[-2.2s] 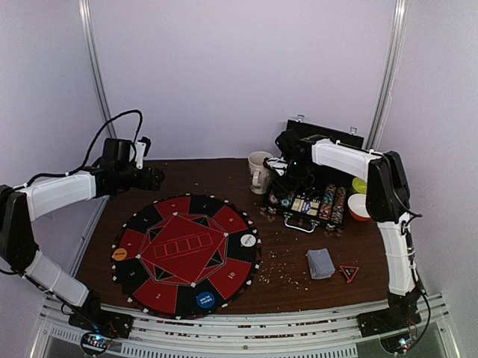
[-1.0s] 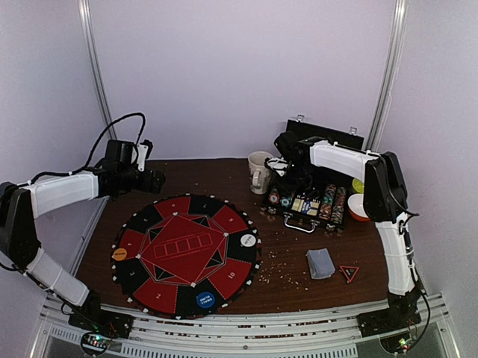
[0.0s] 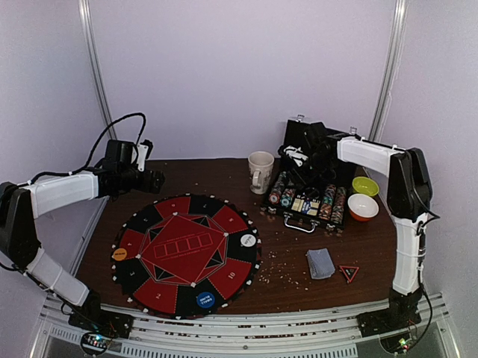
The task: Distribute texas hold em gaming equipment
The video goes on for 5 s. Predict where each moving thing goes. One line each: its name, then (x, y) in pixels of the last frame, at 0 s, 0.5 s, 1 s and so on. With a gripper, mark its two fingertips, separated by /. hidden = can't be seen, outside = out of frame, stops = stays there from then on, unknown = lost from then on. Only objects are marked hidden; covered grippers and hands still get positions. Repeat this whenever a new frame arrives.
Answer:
green poker chip stack: (286, 201) (286, 201) hidden hidden hidden hidden hidden (283, 165) (267, 192) (254, 207) (253, 207)
left gripper: (161, 188)/(164, 176) (160, 189)/(164, 177) (160, 189)/(163, 177) (159, 189)/(163, 177) (159, 189)/(163, 177) (159, 189)/(163, 177) (159, 189)/(163, 177) (174, 194)/(176, 174) (226, 211)/(223, 173) (248, 218)/(258, 189) (253, 213)/(258, 199)
right gripper: (294, 184)/(303, 189) (292, 195)/(302, 198) (288, 198)/(299, 202) (285, 202)/(296, 205) (283, 202)/(294, 205) (283, 201)/(293, 204) (283, 186)/(294, 189) (278, 165)/(289, 169) (262, 190)/(272, 195) (252, 203)/(260, 210) (251, 203)/(259, 210)

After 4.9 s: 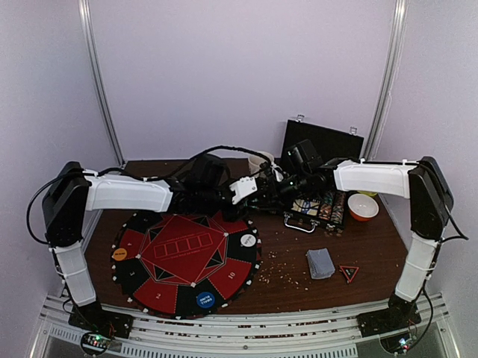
green poker chip stack: (253, 207) hidden hidden hidden hidden (230, 231) (215, 233) (212, 233) (212, 237) (219, 252) (226, 279)
orange and white poker chip: hidden hidden hidden hidden (255, 213) (253, 230) (253, 230) (253, 230) hidden (275, 236) (288, 251)
left gripper: (252, 213)/(258, 198) (253, 212)/(258, 200) (253, 212)/(258, 201) (253, 212)/(258, 201) (247, 218)/(252, 208) (229, 238)/(233, 228) (215, 240)/(219, 229) (212, 241)/(217, 230) (212, 244)/(217, 233) (218, 260)/(222, 248) (224, 287)/(229, 275)
right gripper: (251, 203)/(259, 210) (251, 203)/(259, 210) (251, 203)/(259, 210) (251, 203)/(259, 210) (253, 202)/(263, 211) (262, 206)/(271, 213) (248, 224)/(259, 224) (248, 229)/(259, 228) (252, 231)/(263, 230) (268, 237)/(279, 235) (283, 251)/(294, 249)

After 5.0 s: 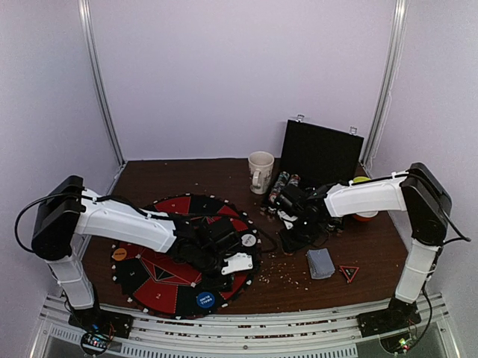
orange and white poker chip: (288, 251) hidden (288, 251) (288, 251) hidden (272, 268) stops
left gripper: (225, 288)/(229, 276) (225, 289)/(229, 277) (225, 290)/(232, 274) (220, 279)/(246, 248) (218, 253)/(232, 215) (214, 252)/(226, 212) (210, 246)/(219, 204) (190, 210)/(192, 168) (185, 201)/(182, 159) (187, 202)/(185, 162) (187, 203)/(185, 163)
right gripper: (284, 251)/(294, 250) (284, 254)/(294, 253) (281, 253)/(294, 250) (282, 254)/(294, 251) (282, 256)/(293, 254) (273, 272)/(280, 269) (270, 264)/(281, 262) (284, 182)/(297, 188) (278, 186)/(288, 190) (275, 189)/(286, 193) (271, 195)/(282, 199)

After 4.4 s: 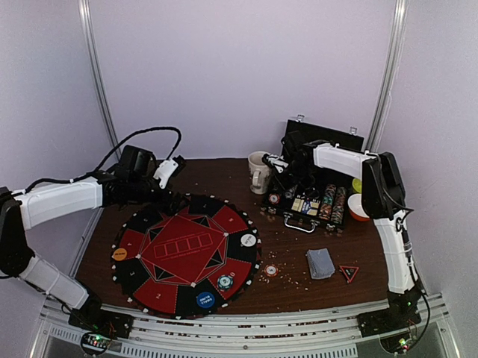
red and black poker chip stack: (274, 197) hidden hidden hidden hidden (274, 197) (274, 197) (276, 193) (279, 185) (261, 188) (231, 201)
left gripper: (187, 202)/(184, 162) (187, 203)/(185, 163) (187, 203)/(186, 163) (187, 204)/(186, 164) (187, 205)/(187, 165) (187, 205)/(187, 165) (187, 205)/(187, 165) (189, 198)/(185, 157) (193, 191)/(182, 151) (232, 213)/(237, 179) (235, 215)/(245, 183)
right gripper: (276, 188)/(286, 192) (272, 194)/(282, 198) (269, 198)/(280, 202) (268, 198)/(279, 202) (268, 197)/(279, 201) (269, 197)/(279, 200) (269, 196)/(279, 199) (271, 192)/(282, 195) (274, 183)/(285, 187) (258, 184)/(267, 189) (229, 196)/(237, 202)

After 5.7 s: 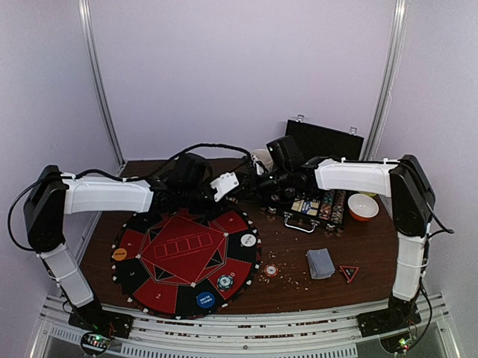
red and black poker chip stack: (230, 201) hidden hidden hidden hidden hidden hidden (123, 236) stops
left gripper: (232, 207)/(238, 194) (230, 206)/(236, 194) (182, 219)/(189, 212) (138, 224)/(147, 220) (119, 237)/(130, 233) (122, 233)/(131, 227) (127, 221)/(133, 211) (132, 208)/(135, 193) (148, 178)/(155, 162) (161, 185)/(170, 169) (162, 187)/(171, 172)
right gripper: (228, 195)/(236, 202) (228, 192)/(238, 203) (234, 191)/(248, 201) (245, 193)/(260, 201) (252, 192)/(268, 199) (260, 186)/(275, 194) (272, 175)/(288, 185) (287, 167)/(302, 178) (319, 201)/(332, 211) (324, 254)/(345, 255) (323, 261)/(344, 263)

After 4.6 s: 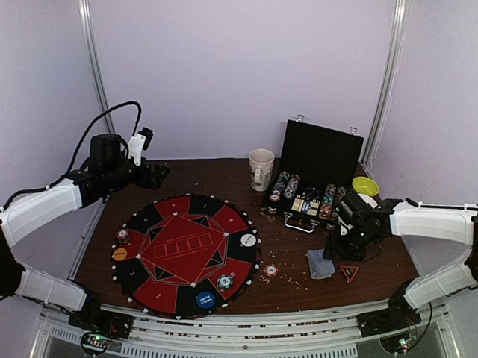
deck of blue playing cards: (320, 263) (321, 264) (322, 264) (321, 264) (320, 265) (320, 265) (309, 255) (289, 243) (245, 227) (235, 228) (232, 229)
left gripper: (161, 185)/(170, 169) (162, 187)/(171, 172) (163, 189)/(172, 174) (163, 190)/(173, 175) (163, 190)/(173, 175) (163, 190)/(173, 175) (163, 190)/(173, 175) (171, 191)/(181, 177) (207, 197)/(215, 189) (220, 212)/(227, 202) (221, 222)/(230, 209)
right gripper: (323, 257)/(344, 257) (323, 262)/(344, 265) (326, 268)/(346, 271) (320, 271)/(342, 272) (313, 273)/(338, 272) (307, 276)/(333, 273) (300, 266)/(321, 267) (286, 253)/(301, 259) (247, 236)/(263, 248) (241, 236)/(257, 248) (238, 236)/(255, 248)

